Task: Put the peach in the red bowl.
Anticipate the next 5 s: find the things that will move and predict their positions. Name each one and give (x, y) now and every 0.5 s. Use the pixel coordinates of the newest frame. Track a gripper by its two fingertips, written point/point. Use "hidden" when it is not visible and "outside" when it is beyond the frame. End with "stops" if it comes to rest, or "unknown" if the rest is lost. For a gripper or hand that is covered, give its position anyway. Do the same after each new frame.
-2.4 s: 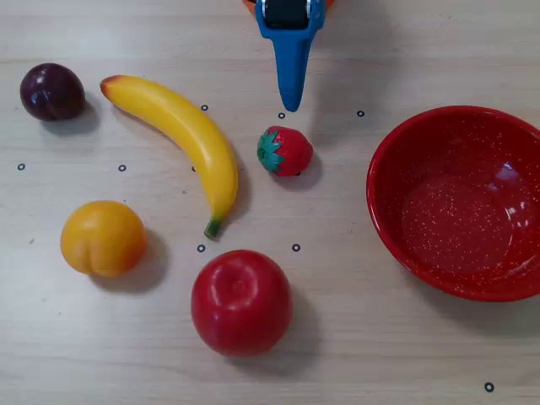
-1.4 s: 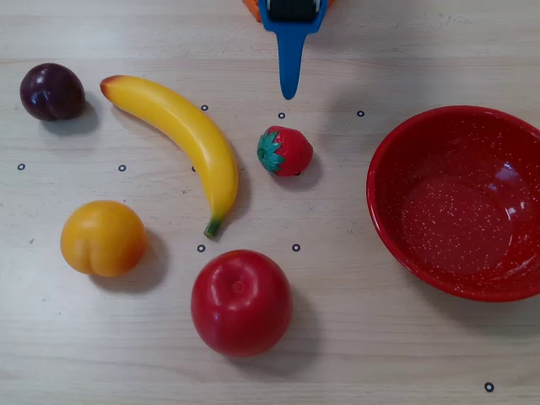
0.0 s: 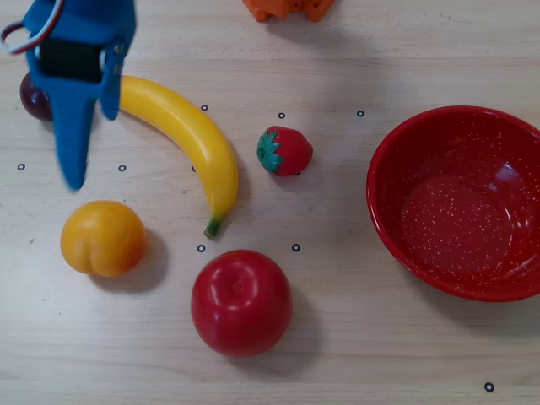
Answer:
blue robot gripper: (76, 187)/(111, 118) (79, 228)/(109, 150) (83, 269)/(108, 181) (81, 293)/(106, 199) (82, 307)/(110, 206) (82, 313)/(112, 210) (71, 312)/(113, 210) (71, 312)/(113, 210) (83, 304)/(113, 210) (87, 296)/(113, 210) (94, 283)/(115, 202)

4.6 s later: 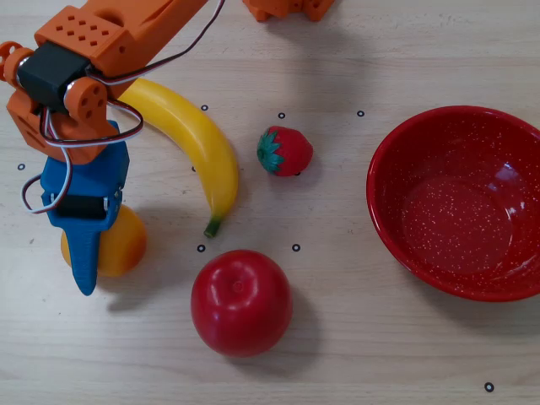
yellow-orange peach: (103, 239) (109, 226) (111, 208) (67, 106) (304, 3) (450, 42) (504, 140) (477, 194) (443, 237) (449, 241) (444, 238)
blue robot gripper: (88, 294)/(113, 210) (96, 279)/(116, 199) (96, 259)/(115, 182) (19, 153)/(79, 83) (297, 33)/(300, 2) (479, 80)/(409, 31) (535, 185)/(464, 131) (523, 211)/(460, 154) (497, 216)/(445, 158) (376, 128)/(376, 77) (283, 78)/(287, 36)

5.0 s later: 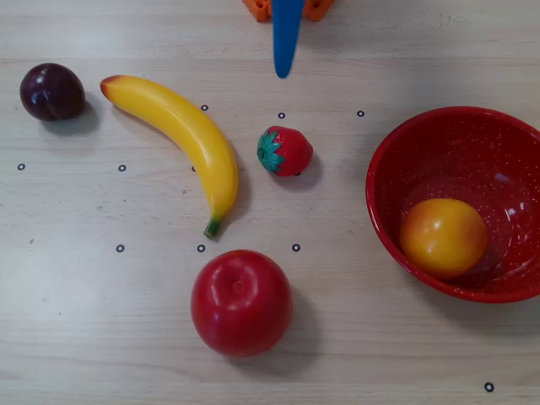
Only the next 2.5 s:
blue robot gripper: (283, 77)/(287, 34) (281, 92)/(285, 60) (280, 107)/(283, 87) (280, 113)/(283, 99) stops

